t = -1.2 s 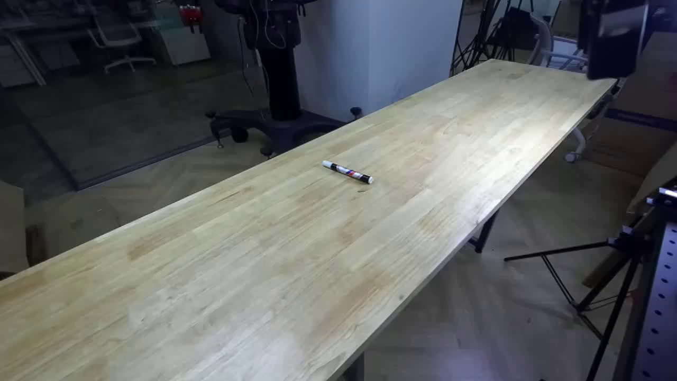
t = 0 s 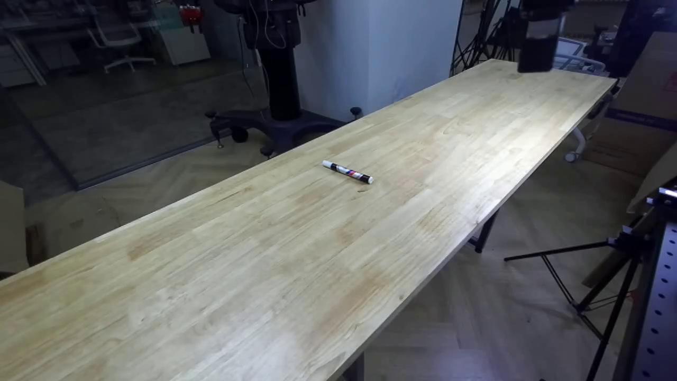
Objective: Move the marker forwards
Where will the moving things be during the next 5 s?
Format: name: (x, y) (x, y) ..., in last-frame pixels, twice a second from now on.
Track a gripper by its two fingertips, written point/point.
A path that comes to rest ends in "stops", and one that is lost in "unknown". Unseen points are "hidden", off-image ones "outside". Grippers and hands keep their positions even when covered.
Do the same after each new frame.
gripper: (536, 31)/(531, 62) (473, 45)/(461, 70) (438, 68)/(426, 86) (428, 76)/(415, 94) (396, 84)/(368, 97) (384, 110)/(354, 123) (380, 133)/(352, 148) (378, 144)/(350, 160) (384, 156)/(362, 174) (384, 160)/(367, 176) (378, 166)/(371, 173)

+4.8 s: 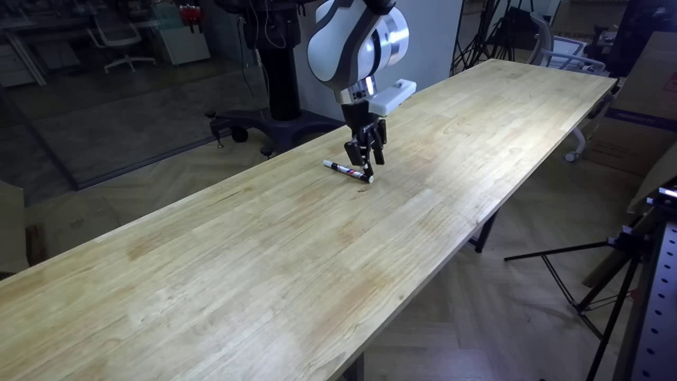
black and white marker: (348, 170) (345, 173) (343, 174) (343, 174) (343, 174) (343, 174) (343, 174) (345, 172) (347, 172) (353, 186) (360, 201)
gripper: (380, 164)/(370, 175) (372, 173)/(371, 174) (367, 171)/(364, 173) (366, 160)/(354, 172) (360, 150)/(338, 167) (358, 156)/(333, 171) (358, 168)/(343, 178) (354, 173)/(349, 176) (355, 174)/(350, 177) (359, 185)/(354, 188) (367, 207)/(360, 210)

